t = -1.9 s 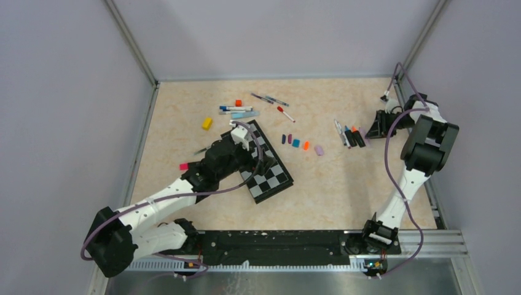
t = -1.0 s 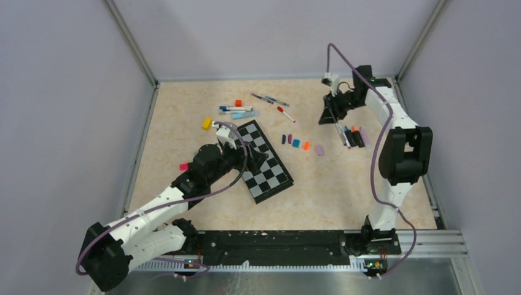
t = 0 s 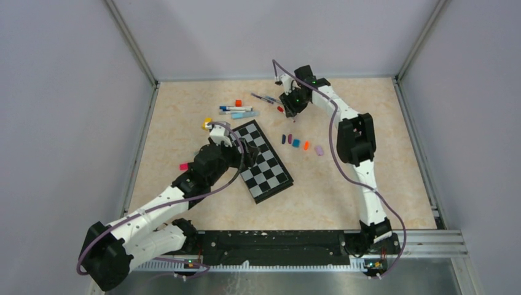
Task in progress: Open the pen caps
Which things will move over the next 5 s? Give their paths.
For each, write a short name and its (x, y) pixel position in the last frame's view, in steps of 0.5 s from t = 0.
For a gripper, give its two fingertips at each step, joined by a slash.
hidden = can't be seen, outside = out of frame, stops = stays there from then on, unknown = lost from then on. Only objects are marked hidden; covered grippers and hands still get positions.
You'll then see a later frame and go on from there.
white pen body: (288, 116) (288, 116) (291, 117) (294, 118) (304, 133) (311, 151) (311, 152) (311, 152) (311, 154) stops
red pen cap: (280, 108) (280, 108) (282, 110) (285, 112) (296, 126) (306, 144) (306, 144) (306, 144) (307, 146) stops
robot's left gripper: (239, 147)/(259, 149) (237, 149)/(257, 150) (238, 152)/(257, 153) (246, 153)/(262, 153) (266, 149)/(277, 150) (292, 133)/(307, 133) (298, 132)/(310, 131) (301, 133)/(306, 132) (306, 135)/(307, 134) (311, 137)/(312, 137) (308, 141)/(313, 141)
robot's right gripper: (286, 116)/(290, 112) (287, 118)/(288, 117) (290, 119)/(292, 117) (294, 118)/(294, 118) (307, 117)/(308, 117) (308, 147)/(308, 147) (308, 147)/(308, 147) (309, 149)/(309, 149) stops

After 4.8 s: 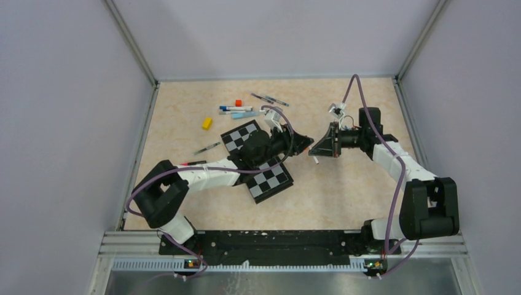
white pen body: (313, 156) (313, 157) (312, 156) (308, 150) (302, 149) (298, 150) (295, 141) (294, 138) (299, 151) (302, 156) (302, 156)
red pen cap: (309, 148) (307, 148) (305, 147) (299, 142) (291, 142) (288, 144) (286, 134) (285, 131) (290, 143) (294, 149) (293, 148)
robot's left gripper: (308, 139)/(313, 140) (308, 140)/(310, 140) (306, 139)/(306, 139) (297, 133)/(297, 133) (287, 137)/(287, 137) (282, 139)/(282, 139) (283, 128)/(283, 128) (283, 126)/(283, 126) (292, 144)/(292, 144) (293, 146)/(293, 146) (289, 142)/(293, 144)
robot's right gripper: (308, 152)/(308, 152) (309, 152)/(309, 152) (308, 155)/(308, 154) (306, 147)/(306, 147) (301, 148)/(301, 148) (297, 150)/(297, 150) (298, 167)/(299, 163) (306, 171)/(308, 161) (304, 164)/(304, 146) (294, 163)/(294, 154) (292, 159)/(292, 158)

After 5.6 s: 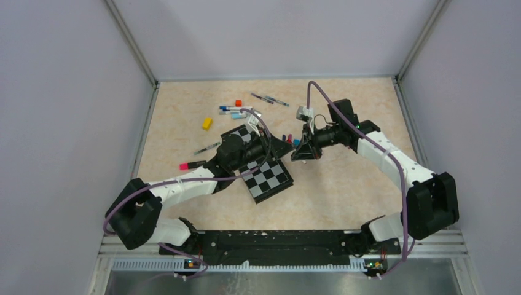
white pen body: (300, 156) (301, 159) (302, 163) (303, 168) (352, 150) (379, 135) (376, 136) (372, 137) stops
red pen cap: (293, 147) (287, 142) (269, 127) (250, 111) (261, 135) (266, 152) (266, 159) (274, 158) (288, 157) (303, 157) hidden
robot's left gripper: (293, 145)/(295, 145) (292, 143)/(294, 143) (294, 144)/(294, 144) (251, 110)/(251, 110) (262, 124)/(262, 124) (266, 153)/(266, 153) (267, 156)/(267, 156) (267, 157)/(267, 157) (270, 160)/(270, 160) (302, 155)/(302, 155) (334, 147)/(334, 147)
robot's right gripper: (291, 158)/(291, 157) (290, 160)/(290, 159) (291, 160)/(291, 160) (300, 173)/(300, 172) (337, 155)/(337, 155) (380, 128)/(380, 128) (372, 134)/(374, 134) (370, 134)/(374, 134) (370, 129)/(376, 128) (359, 138)/(365, 137) (364, 136)/(374, 136)

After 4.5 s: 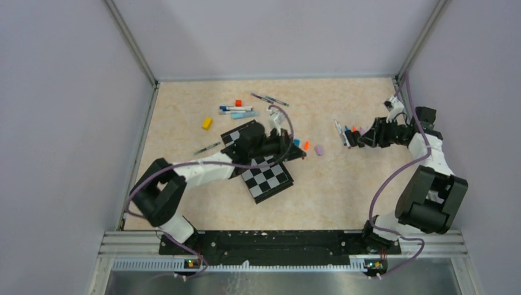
red pen cap: (304, 156) hidden hidden (326, 150) stops
robot's left gripper: (305, 154)/(305, 154) (334, 147)/(334, 147) (329, 146)/(332, 147) (325, 144)/(331, 146) (323, 127)/(331, 131) (266, 118)/(288, 128) (219, 148)/(240, 146) (203, 172)/(218, 157) (193, 177)/(201, 161) (191, 174)/(197, 162) (192, 171)/(194, 166)

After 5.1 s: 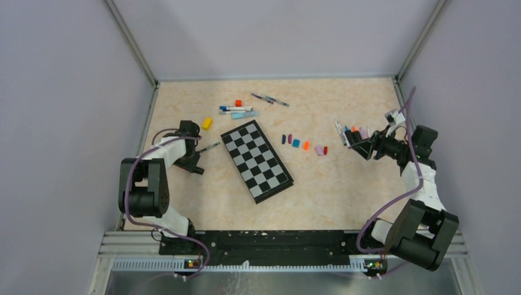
black highlighter body with pink tip: (195, 169) (194, 157) (250, 153) (298, 162) (312, 154) (312, 155) (311, 157) (311, 162) (310, 165) stops
pink highlighter cap: hidden hidden (249, 137) (299, 146) (308, 138) (306, 140) (304, 143) (302, 150) (302, 154) stops
robot's left gripper: (191, 171)/(193, 166) (190, 156)/(193, 152) (248, 148)/(250, 148) (300, 158)/(303, 159) (310, 150)/(314, 149) (311, 152)/(315, 151) (302, 151)/(317, 147) (271, 140)/(285, 149) (296, 149)/(305, 163) (306, 152)/(308, 157) (309, 155)/(309, 155)
robot's right gripper: (353, 145)/(361, 141) (352, 145)/(360, 141) (348, 147)/(355, 139) (326, 157)/(330, 146) (316, 164)/(320, 153) (309, 162)/(312, 158) (309, 157)/(309, 157) (309, 167)/(309, 167) (308, 173)/(308, 172) stops

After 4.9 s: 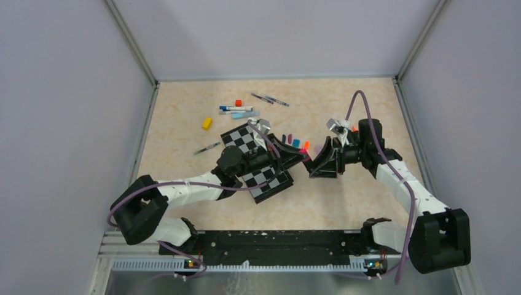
black highlighter body with pink tip: (311, 166) (313, 169) (308, 163) (328, 157) (355, 151) (378, 141) (382, 133) (379, 133) (375, 136) stops
pink highlighter cap: (304, 154) (306, 157) (299, 149) (290, 146) (281, 145) (307, 154) (316, 160) (316, 162) (317, 164) (318, 165) hidden
robot's left gripper: (308, 154)/(308, 154) (310, 158)/(311, 159) (301, 148)/(301, 148) (246, 86)/(247, 87) (270, 133)/(271, 133) (314, 156)/(315, 156) (318, 163)/(319, 163) (318, 163)/(318, 164) (319, 166)/(319, 166) (323, 163)/(323, 163) (335, 145)/(336, 145)
robot's right gripper: (308, 174)/(306, 169) (307, 174)/(306, 170) (304, 165)/(303, 165) (309, 177)/(309, 176) (352, 149)/(353, 149) (376, 146)/(377, 146) (381, 132)/(382, 133) (374, 137)/(376, 137) (372, 136)/(377, 137) (375, 128)/(380, 128) (361, 143)/(366, 142)

